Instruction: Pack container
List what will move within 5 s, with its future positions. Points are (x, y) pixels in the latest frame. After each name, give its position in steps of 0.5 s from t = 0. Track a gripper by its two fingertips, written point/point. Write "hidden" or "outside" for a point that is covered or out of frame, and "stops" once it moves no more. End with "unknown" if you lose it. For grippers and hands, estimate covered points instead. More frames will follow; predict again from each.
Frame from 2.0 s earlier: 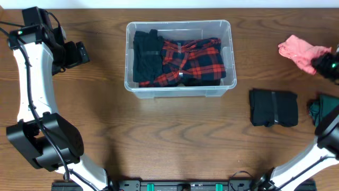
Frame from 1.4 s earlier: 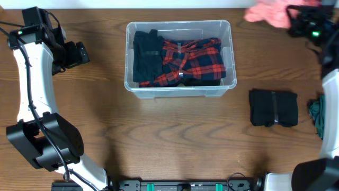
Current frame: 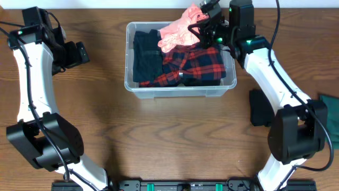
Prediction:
pink garment: (183, 30) (186, 38) (190, 42) (192, 45) stops
robot's right gripper: (190, 27)/(190, 27) (194, 37)/(203, 33) (201, 22)/(214, 16) (189, 40)/(189, 40) (188, 46)/(188, 46) (208, 32)/(227, 26) (280, 59)/(305, 69) (318, 96)/(330, 123) outside outside outside

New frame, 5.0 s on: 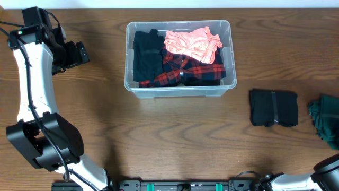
green folded garment: (334, 120) (333, 118) (328, 107) (318, 65) (279, 41) (218, 49) (200, 58) (205, 67) stops
robot's right gripper: outside outside (338, 122)/(338, 122) outside (285, 39)/(286, 39) (223, 45)/(223, 45) (212, 55)/(212, 55) (213, 54)/(228, 56) (216, 44)/(216, 44) (199, 70)/(199, 70) (199, 66)/(207, 64)

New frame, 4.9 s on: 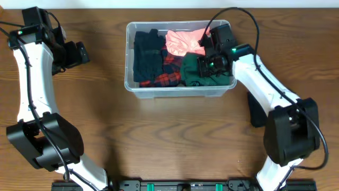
black folded garment: (272, 108) (272, 108) (272, 108) (272, 109) (272, 108) (267, 95) (251, 44) (193, 40) (149, 50) stops
robot's right gripper: (200, 68)/(201, 68) (240, 56)/(268, 62) (287, 84)/(305, 107) (273, 104)/(285, 127) (274, 114)/(276, 119) (275, 106)/(275, 106) (272, 41)/(272, 41) (181, 43)/(181, 43) (158, 54)/(158, 54) (154, 58)/(168, 51) (166, 42)/(179, 35)

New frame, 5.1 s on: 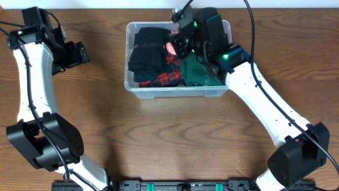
black folded garment: (149, 51) (149, 51) (149, 52) (150, 53) (150, 54) (151, 54) (151, 54) (153, 54) stops
robot's right gripper: (170, 34)/(177, 29) (161, 41)/(161, 41) (158, 44)/(158, 44) (158, 50)/(158, 50) (160, 52)/(160, 52) (161, 53)/(161, 53) (162, 54)/(162, 54) (167, 60)/(181, 52) (179, 41)/(206, 28) (204, 65)/(235, 50) (228, 86)/(260, 72)

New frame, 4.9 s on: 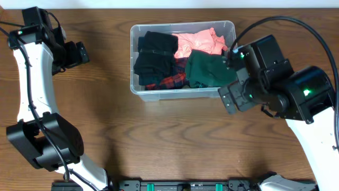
robot's left gripper: (61, 67)/(86, 58) (61, 67)/(86, 58) (61, 67)/(86, 58) (61, 67)/(86, 58) (61, 67)/(86, 58) (61, 67)/(86, 58) (61, 67)/(86, 58) (59, 46)/(85, 38) (62, 27)/(100, 30) (82, 74)/(115, 78) (98, 100)/(124, 102)
robot's right gripper: (226, 94)/(257, 80) (264, 72)/(303, 68) (255, 98)/(288, 96) (249, 107)/(279, 105) stops

